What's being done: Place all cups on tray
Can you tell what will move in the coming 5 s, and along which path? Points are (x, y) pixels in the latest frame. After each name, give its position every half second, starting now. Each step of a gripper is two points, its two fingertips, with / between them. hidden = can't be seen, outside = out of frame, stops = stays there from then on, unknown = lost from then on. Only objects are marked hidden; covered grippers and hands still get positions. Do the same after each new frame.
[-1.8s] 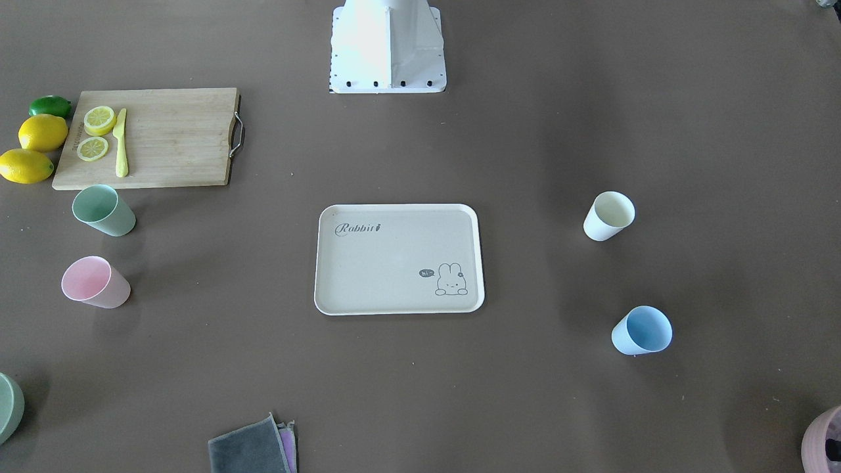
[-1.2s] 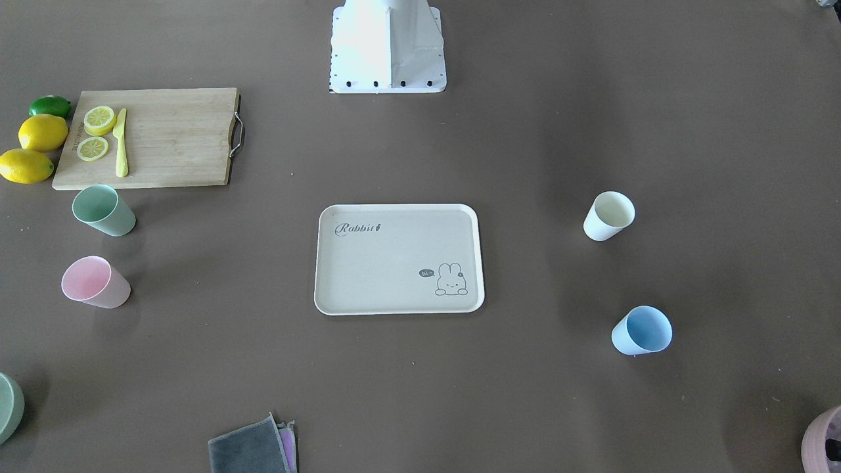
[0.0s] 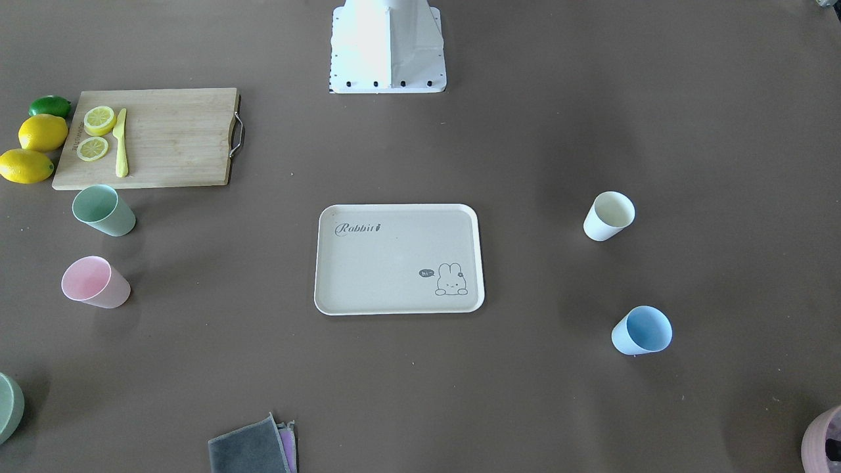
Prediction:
blue cup: (641, 330) (641, 330) (641, 330) (641, 330) (639, 329) (625, 328) (612, 326) (516, 295) (469, 279) (459, 275) (450, 272)
robot's left gripper: outside outside/(833, 183) (769, 284)/(713, 265) (731, 329)/(677, 314) (706, 343)/(655, 330) (675, 341)/(646, 333) (639, 338)/(638, 337) (535, 296)/(533, 296) (467, 277)/(466, 277) (464, 276)/(462, 275) (489, 273)/(458, 264)

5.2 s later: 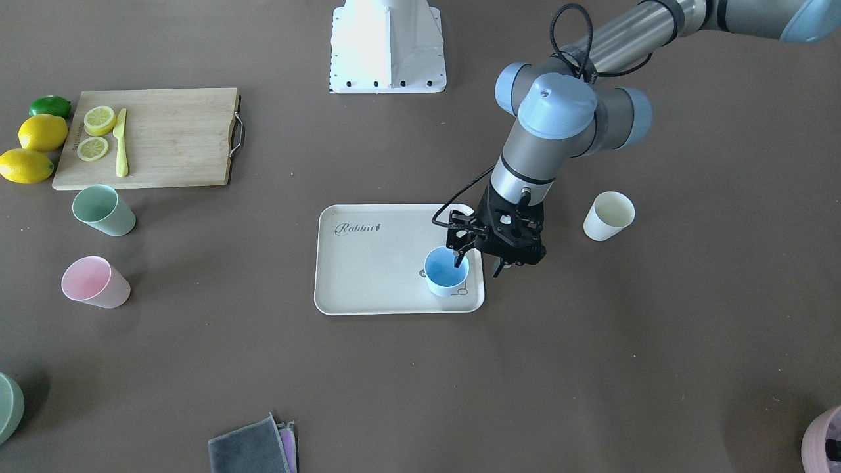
green cup: (104, 210) (104, 210) (104, 210) (107, 210) (110, 210) (142, 212) (221, 218) (300, 223) (330, 224) (336, 224) (341, 223)
robot's left gripper: (525, 263)/(484, 251) (672, 244)/(616, 224) (698, 245)/(641, 224) (698, 245)/(642, 224) (695, 245)/(639, 224) (694, 245)/(638, 224) (693, 246)/(637, 226) (691, 248)/(636, 228) (686, 247)/(631, 227) (679, 245)/(625, 226) (669, 235)/(620, 220)
robot's right gripper: outside (39, 185)/outside (74, 200)/(21, 198) (98, 208)/(51, 208) (88, 209)/(76, 209) (109, 215)/(106, 216) (193, 222)/(191, 222) (288, 224)/(286, 224) (325, 217)/(322, 216) (341, 222)/(300, 216) (274, 221)/(220, 214)

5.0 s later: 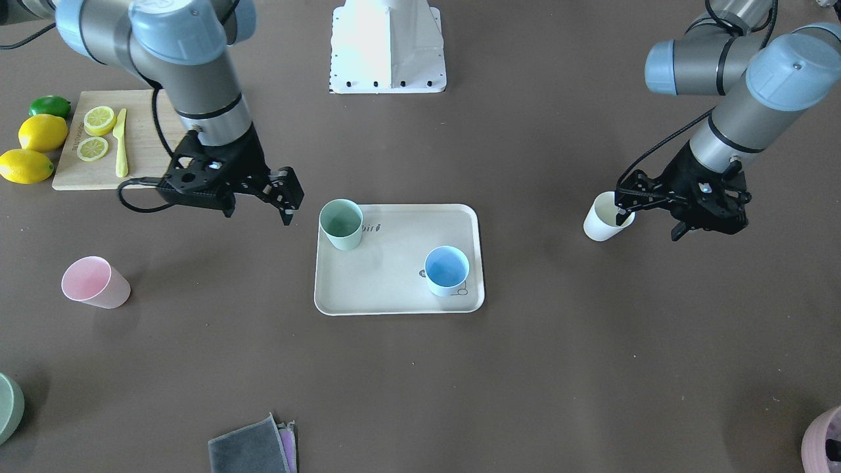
cream cup: (608, 215) (608, 215) (596, 218) (582, 221) (569, 223) (530, 221) (489, 218) (449, 216) stops
robot's left gripper: (670, 234)/(620, 220) (668, 223)/(622, 209) (650, 224)/(615, 213) (615, 223)/(613, 222) (570, 229)/(569, 229) (488, 218)/(487, 218) (464, 218)/(462, 218) (499, 226)/(466, 218) (592, 221)/(536, 204) (634, 224)/(574, 204) (642, 223)/(582, 203)
robot's right gripper: (269, 220)/(214, 214) (150, 216)/(85, 217) (84, 217)/(15, 223) (58, 217)/outside (31, 220)/outside (25, 224)/outside (25, 224)/outside (27, 223)/outside (19, 219)/outside (13, 224)/outside (16, 227)/outside

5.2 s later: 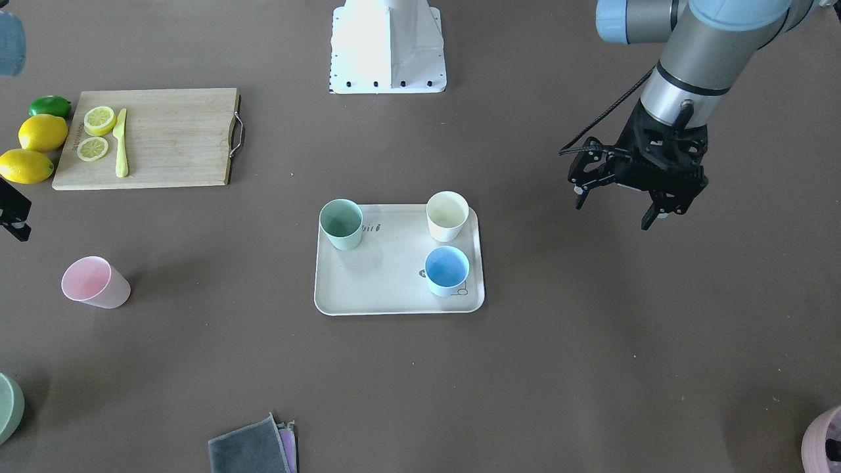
pink cup: (95, 282) (95, 282) (95, 282) (95, 282) (110, 281) (190, 274) (269, 267) (317, 266) (331, 273) (345, 280) (352, 284)
robot's left gripper: (640, 224)/(580, 205) (635, 228)/(577, 211) (634, 221)/(576, 206) (634, 218)/(576, 203) (634, 219)/(576, 204) (634, 217)/(576, 203) (631, 217)/(574, 203) (626, 217)/(570, 203) (621, 214)/(565, 201) (627, 213)/(572, 199) (714, 201)/(657, 188)
robot's right gripper: (25, 235)/outside (58, 256)/outside (70, 279)/(9, 288) (87, 281)/(38, 289) (80, 283)/(71, 285) (137, 290)/(135, 290) (268, 268)/(267, 267) (334, 255)/(332, 254) (339, 271)/(334, 270) (345, 281)/(302, 268) (202, 272)/(140, 267)

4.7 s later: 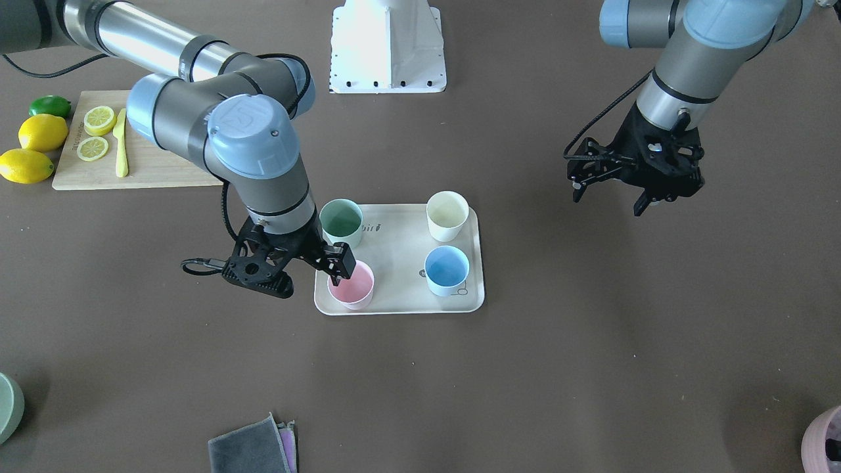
robot's left gripper: (652, 208)/(597, 195) (792, 185)/(734, 171) outside/(830, 139) outside outside stops
robot's right gripper: (301, 280)/(247, 268) (85, 256)/(15, 257) outside outside outside outside outside stops

